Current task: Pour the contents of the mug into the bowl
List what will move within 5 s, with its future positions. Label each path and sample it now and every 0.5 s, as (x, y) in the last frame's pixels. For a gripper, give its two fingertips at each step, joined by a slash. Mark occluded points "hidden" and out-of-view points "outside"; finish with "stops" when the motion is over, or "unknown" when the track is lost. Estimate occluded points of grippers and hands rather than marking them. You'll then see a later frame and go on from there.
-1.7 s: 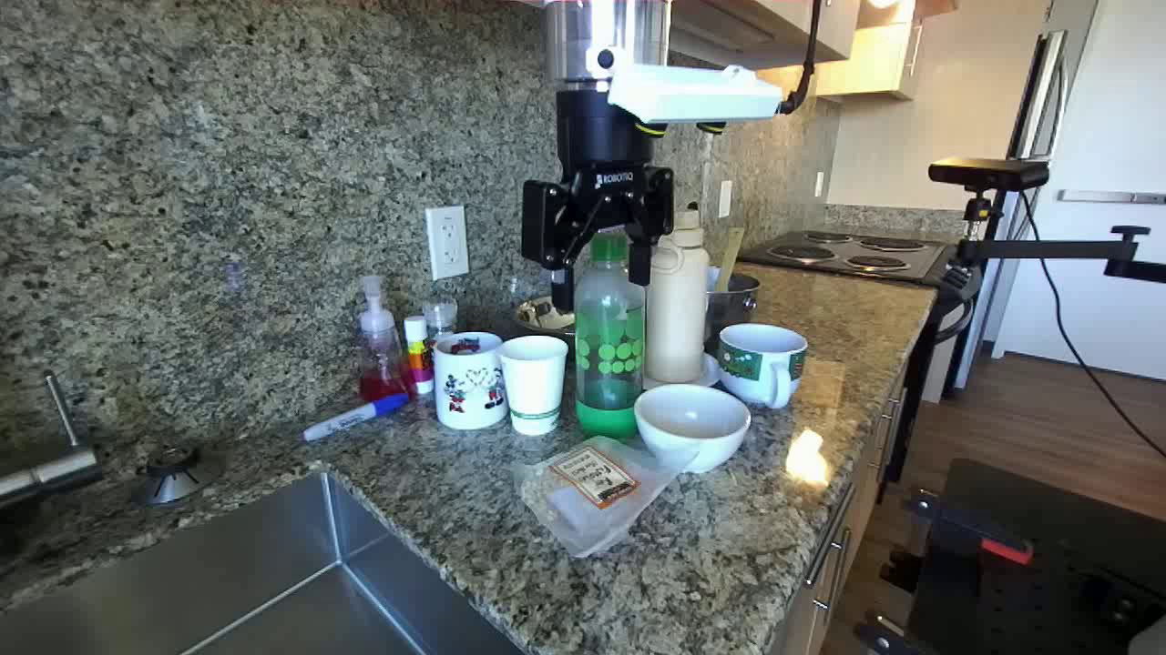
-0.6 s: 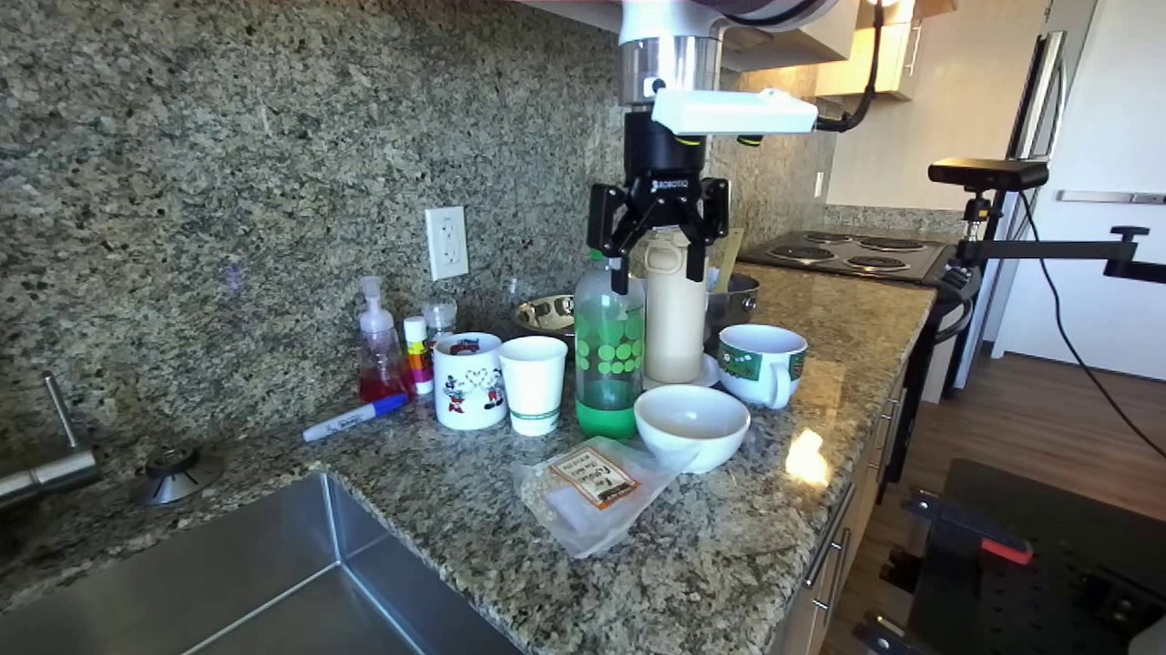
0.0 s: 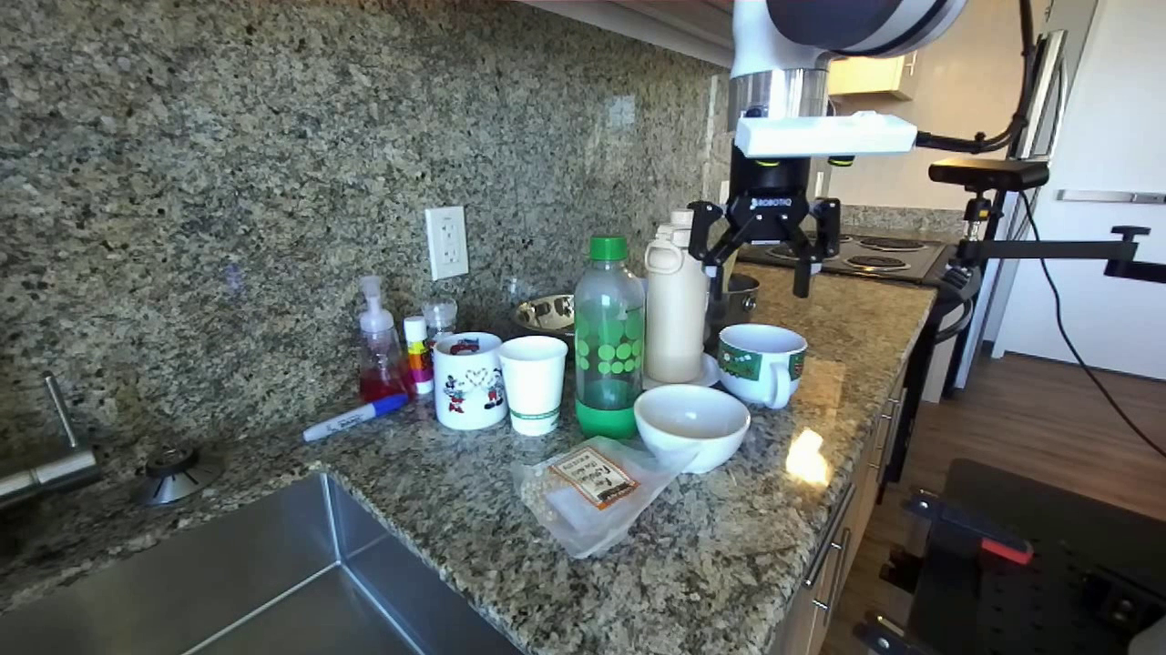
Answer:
gripper: (796, 295)/(719, 298) (848, 312)/(768, 314) (858, 314)/(780, 316) (852, 317)/(775, 317) (838, 335)/(763, 337) (819, 364)/(749, 363) (813, 369)/(746, 367) (803, 375)/(738, 376) (800, 377)/(738, 380) (782, 385)/(755, 387) (771, 385)/(767, 385)

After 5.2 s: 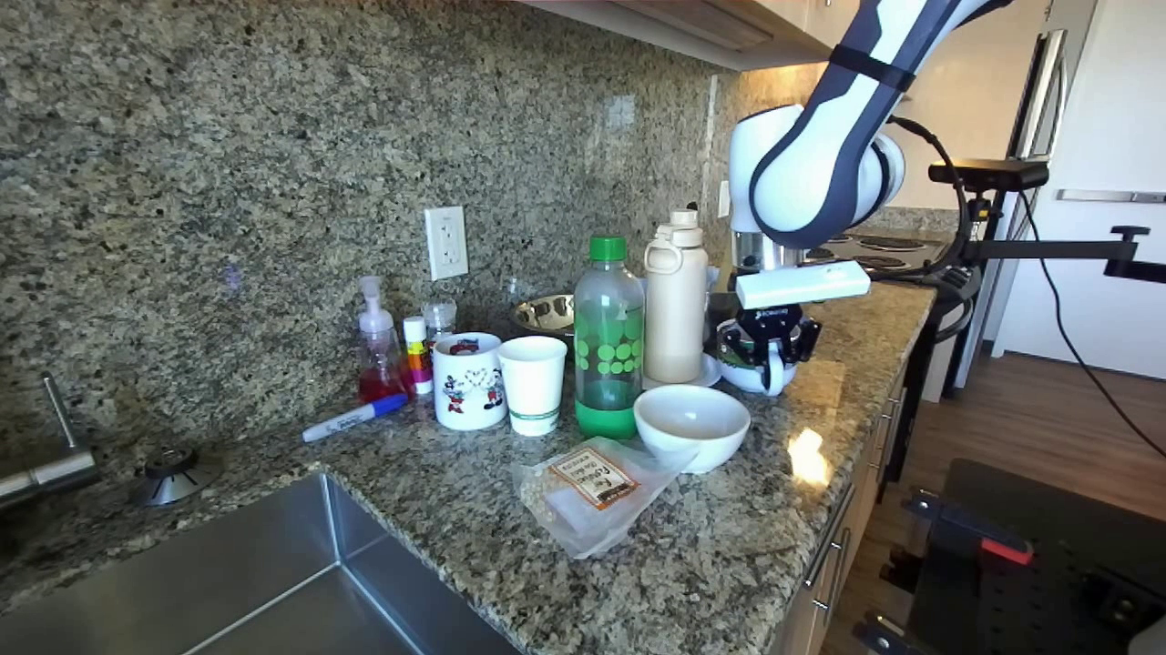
white mug with green band: (758, 358) (766, 362) (771, 364) (762, 352) (753, 337) (738, 330) (735, 340) (736, 354) (739, 357) (747, 344) (756, 337)
gripper: (772, 384)/(768, 385) (785, 387)/(780, 388) (794, 391)/(789, 392) (789, 381)/(784, 382) (781, 362)/(776, 363) (768, 351)/(763, 352) (765, 356)/(760, 358) (777, 370)/(772, 373) (783, 366)/(778, 369) (793, 343)/(789, 347) (807, 329)/(803, 333)

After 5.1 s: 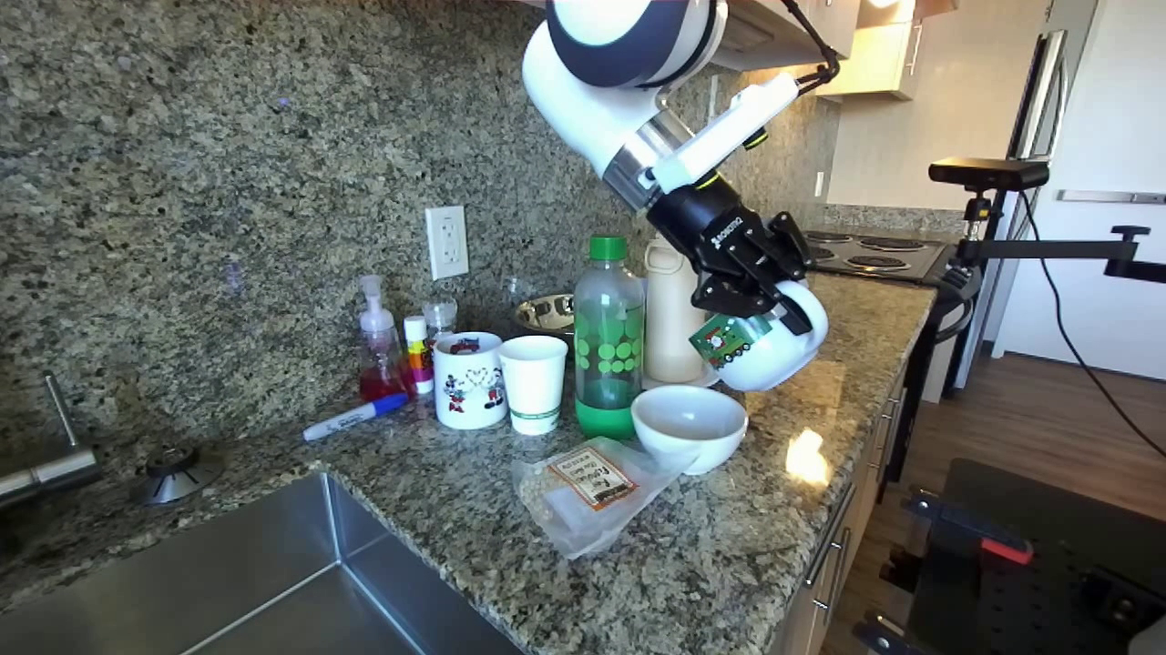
white mug with green band: (758, 337) (751, 336) (756, 335) (755, 333) (754, 330) (753, 327) (758, 322) (777, 305) stops
gripper: (807, 328)/(803, 332) (798, 320)/(794, 325) (797, 314)/(794, 319) (782, 312)/(780, 317) (772, 313)/(770, 317) (782, 298)/(780, 302) (785, 291)/(783, 296) (802, 269)/(801, 274) (805, 268)/(805, 274) (804, 271)/(803, 276) (794, 265)/(794, 270)

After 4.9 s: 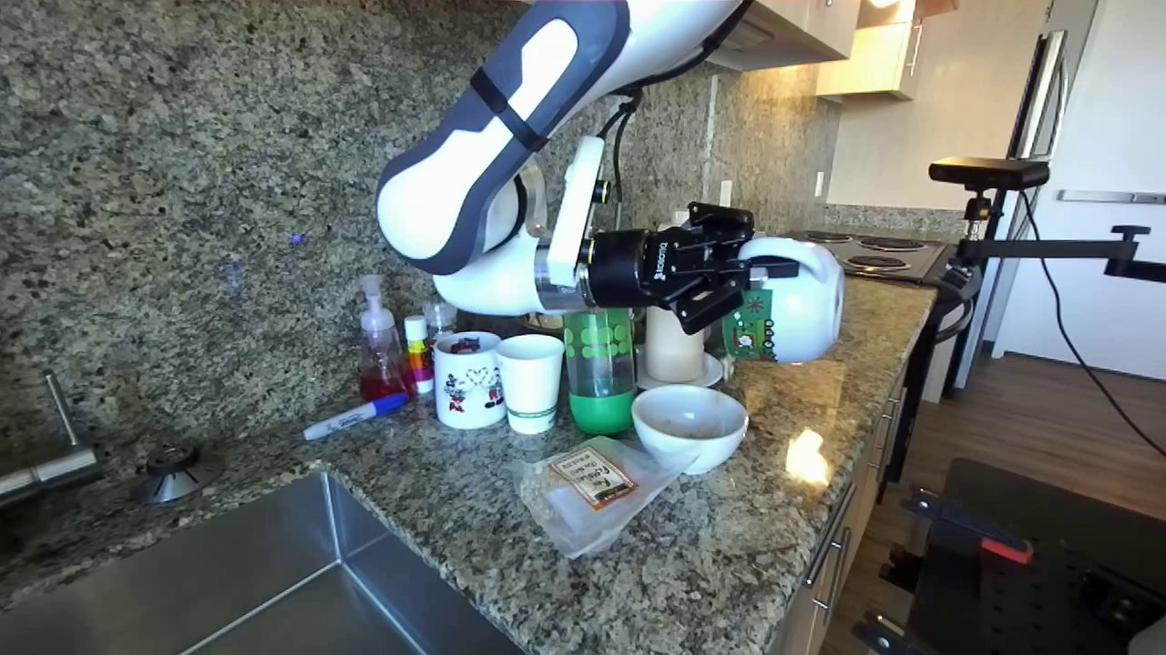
white mug with green band: (782, 302) (772, 301) (763, 300) (763, 291) (761, 289) (750, 296) (732, 318) (739, 318) (750, 328) (761, 339) (772, 349)
clear bottle with green cap and base: (598, 337) (598, 337) (598, 337) (600, 335) (598, 335) (594, 333) (583, 329) (559, 341) (563, 352) (570, 364) (576, 375)
gripper: (799, 265)/(799, 271) (783, 267)/(783, 272) (776, 264)/(777, 270) (776, 254)/(776, 260) (772, 252)/(773, 258) (763, 261)/(764, 267) (751, 288)/(751, 294) (762, 290)/(761, 295) (790, 305)/(788, 310) (811, 329)/(808, 334) (815, 345)/(811, 349)

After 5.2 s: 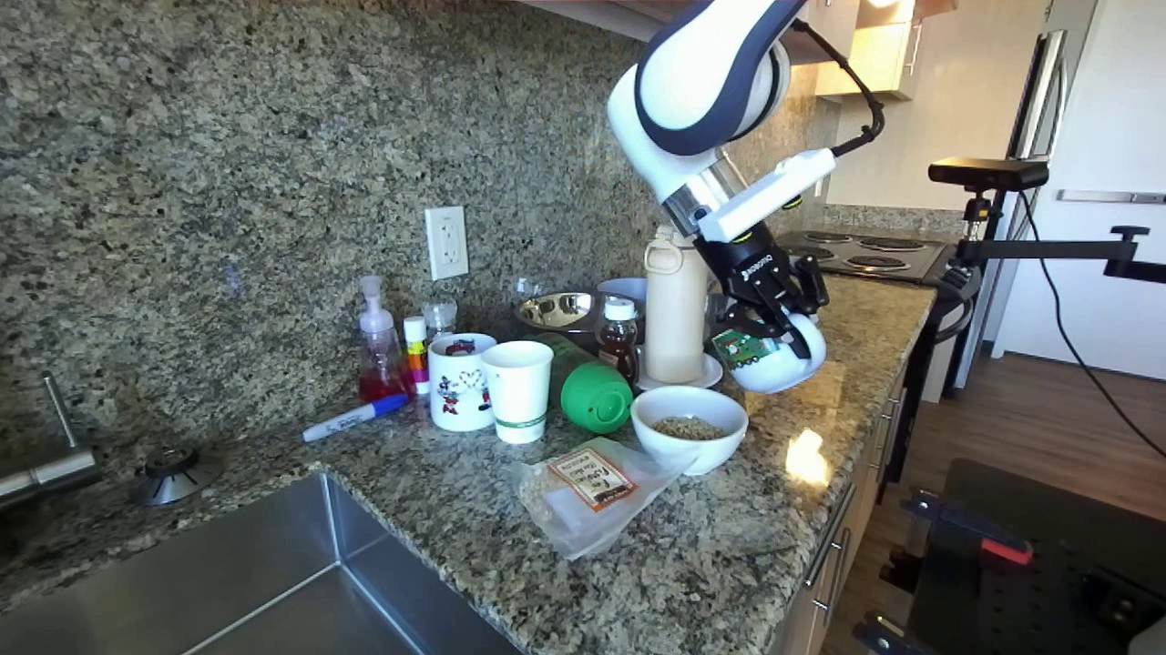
white mug with green band: (769, 353) (758, 359) (765, 366) (768, 370) stops
gripper: (810, 354)/(806, 357) (791, 376)/(786, 378) (790, 392)/(785, 393) (791, 404)/(787, 405) (785, 401)/(781, 401) (787, 415)/(782, 415) (791, 411)/(769, 412) (813, 402)/(754, 406) (807, 401)/(738, 403) (812, 384)/(741, 389) (824, 355)/(755, 368)

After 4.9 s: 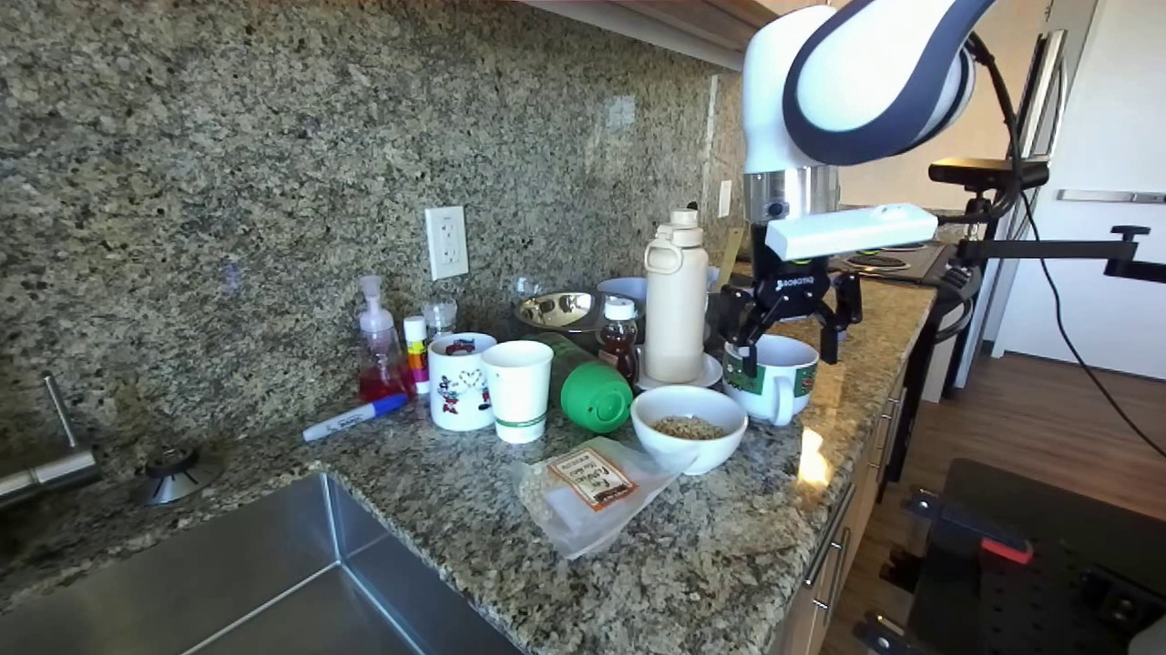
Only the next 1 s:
gripper: (823, 360)/(753, 372) (827, 308)/(771, 327) (821, 277)/(780, 295)

